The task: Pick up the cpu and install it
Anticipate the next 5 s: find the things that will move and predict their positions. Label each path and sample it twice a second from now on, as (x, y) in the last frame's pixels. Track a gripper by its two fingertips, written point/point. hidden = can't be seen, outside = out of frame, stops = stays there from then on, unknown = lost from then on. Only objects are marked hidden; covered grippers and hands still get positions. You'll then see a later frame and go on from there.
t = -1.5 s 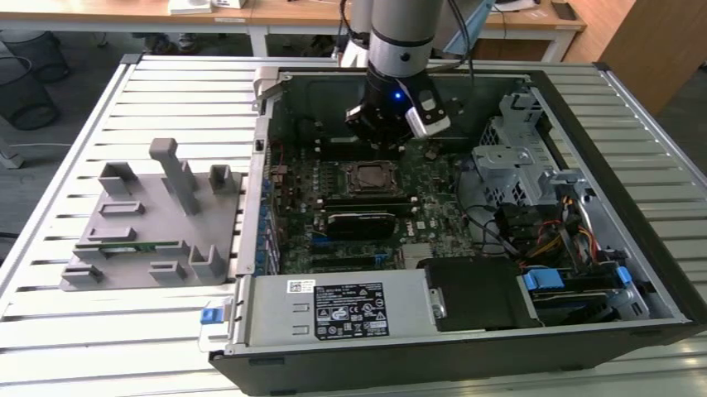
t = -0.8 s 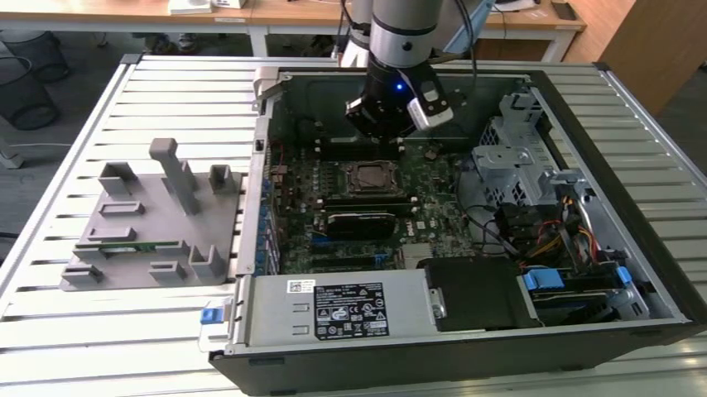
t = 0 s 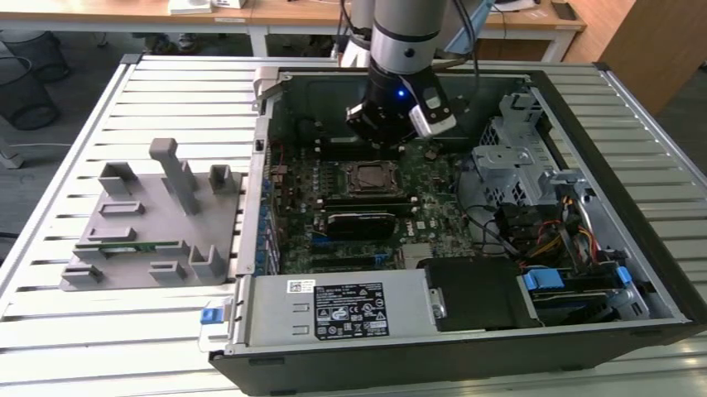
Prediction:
metal CPU socket lever: (390, 181) (390, 181) (390, 181) (390, 181) (389, 181) (389, 181) (387, 181) (384, 181) (381, 182) (379, 183) (376, 185)
gripper: (381, 160)/(381, 160) (382, 167)/(382, 167) (382, 170)/(382, 170) (382, 173)/(382, 173) (383, 178)/(382, 178) (382, 180)/(382, 180) (381, 183)/(381, 183) (373, 183)/(372, 183) (373, 185)/(372, 185) (371, 187)/(370, 187) (361, 188)/(360, 188)

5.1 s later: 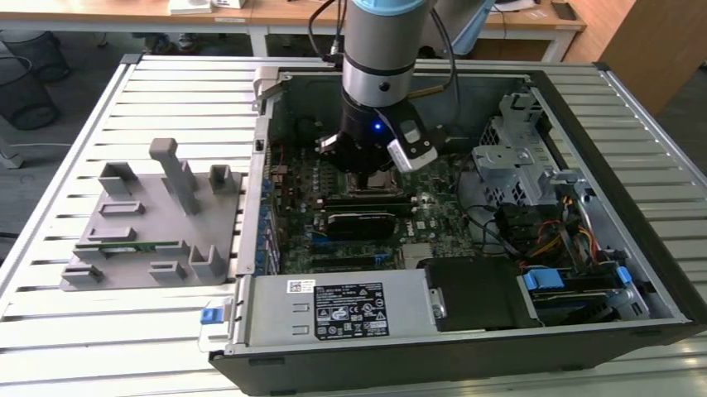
gripper: (360, 188)/(360, 188) (360, 188)/(359, 188) (359, 190)/(358, 190) (357, 193)/(356, 193) (355, 195)/(355, 195) (354, 197)/(354, 197) stops

